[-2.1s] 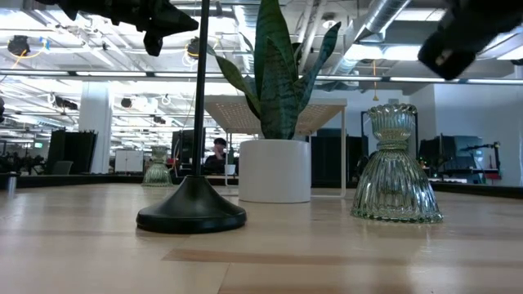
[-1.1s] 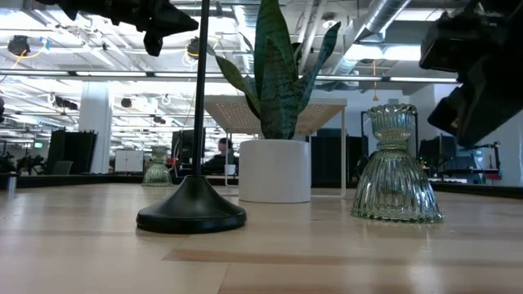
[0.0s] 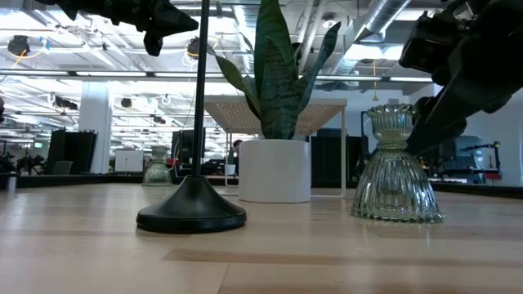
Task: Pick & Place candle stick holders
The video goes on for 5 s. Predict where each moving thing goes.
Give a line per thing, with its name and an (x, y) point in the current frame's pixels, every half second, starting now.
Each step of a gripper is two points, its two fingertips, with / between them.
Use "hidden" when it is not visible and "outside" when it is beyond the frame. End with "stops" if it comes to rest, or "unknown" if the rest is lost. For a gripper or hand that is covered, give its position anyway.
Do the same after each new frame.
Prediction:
ribbed glass candlestick holder: (395, 163) (395, 163) (395, 163) (395, 163) (395, 163) (412, 157) (413, 100) (370, 13) (328, 41) (309, 68) (304, 78)
robot's left gripper: (197, 26)/(197, 26) (197, 26)/(197, 26) (197, 26)/(197, 26) (198, 26)/(198, 26) (198, 26)/(198, 26) (201, 35)/(201, 35) (205, 44)/(205, 44) stops
robot's right gripper: (429, 130)/(405, 154) (428, 129)/(405, 155) (431, 105)/(402, 142) (442, 128)/(397, 154) (395, 151)/(361, 170) (374, 158)/(363, 168) (372, 95)/(365, 110) (338, 0)/(336, 16) (305, 20)/(309, 30) (288, 69)/(294, 75) (281, 82)/(288, 87)

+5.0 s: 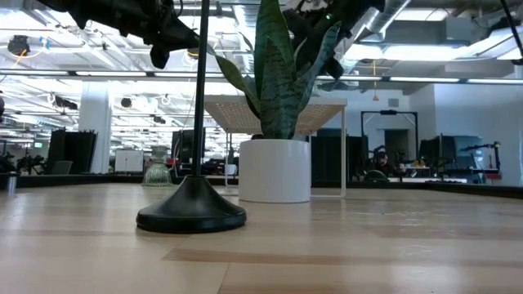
robot's left gripper: (204, 43)/(204, 42) (204, 43)/(204, 42) (204, 43)/(204, 42) (204, 43)/(204, 42) (204, 43)/(204, 42) (204, 42)/(204, 42) (204, 34)/(204, 34) (201, 21)/(201, 21) outside (178, 18)/(178, 18) (179, 20)/(179, 19)
robot's right gripper: (281, 82)/(288, 87) (284, 88)/(291, 93) (287, 87)/(294, 92) (288, 70)/(299, 82) outside/(320, 19) outside outside outside outside outside (385, 5)/(385, 5)

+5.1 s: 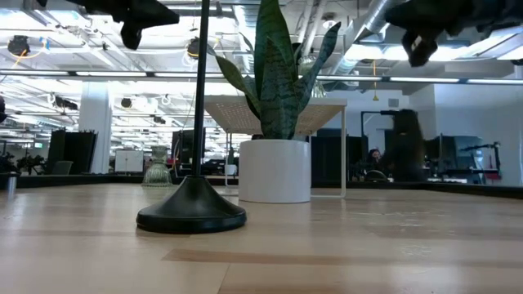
robot's left gripper: (178, 21)/(178, 21) (174, 9)/(174, 9) outside outside outside outside outside outside outside outside outside
robot's right gripper: (386, 17)/(386, 17) (387, 29)/(387, 29) (380, 13)/(380, 13) (377, 18)/(377, 18) (373, 22)/(373, 22) (371, 26)/(371, 26) (371, 27)/(371, 27) stops

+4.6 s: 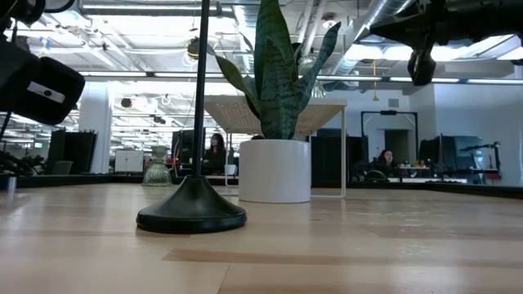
gold metal candlestick holder: hidden hidden hidden hidden hidden (15, 110) (78, 53) (141, 8) (169, 0) (196, 8) (220, 24)
robot's left gripper: outside outside outside outside outside (4, 52)/outside (101, 16)/(100, 13) outside outside outside (219, 18)/(220, 18)

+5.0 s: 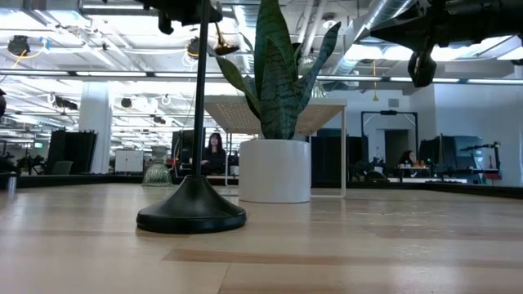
gold metal candlestick holder: (220, 24) (233, 37) (241, 51) (249, 65) (251, 69) (254, 75) stops
robot's left gripper: (219, 18)/(220, 18) (234, 32)/(234, 31) (243, 72)/(244, 72) (256, 75)/(256, 74) (256, 82)/(256, 81) (260, 99)/(261, 98) (261, 98)/(262, 98) (258, 100)/(262, 98) (255, 98)/(264, 93) (239, 55)/(246, 46) (230, 24)/(235, 13)
robot's right gripper: (370, 33)/(370, 33) (366, 39)/(366, 39) (365, 43)/(365, 43) (365, 45)/(365, 45) (365, 45)/(365, 45) (365, 45)/(365, 45) (365, 47)/(365, 47) (365, 49)/(365, 49) stops

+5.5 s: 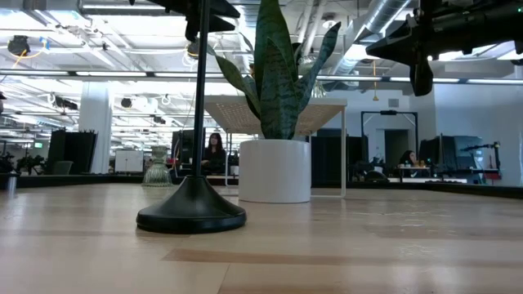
robot's left gripper: (234, 28)/(239, 16) (237, 24)/(242, 10) (239, 18)/(243, 4) (240, 17)/(244, 2) (218, 29)/(222, 20) (194, 71)/(197, 68) (185, 94)/(185, 94) (181, 52)/(181, 52) (155, 17)/(155, 16) (115, 11)/(115, 11) (127, 61)/(126, 60)
robot's right gripper: (365, 52)/(365, 52) (365, 52)/(365, 52) (366, 52)/(366, 52) (365, 52)/(365, 52) (365, 52)/(365, 52) (365, 53)/(365, 53) (366, 53)/(366, 53) (366, 57)/(366, 57) (367, 62)/(367, 62) stops

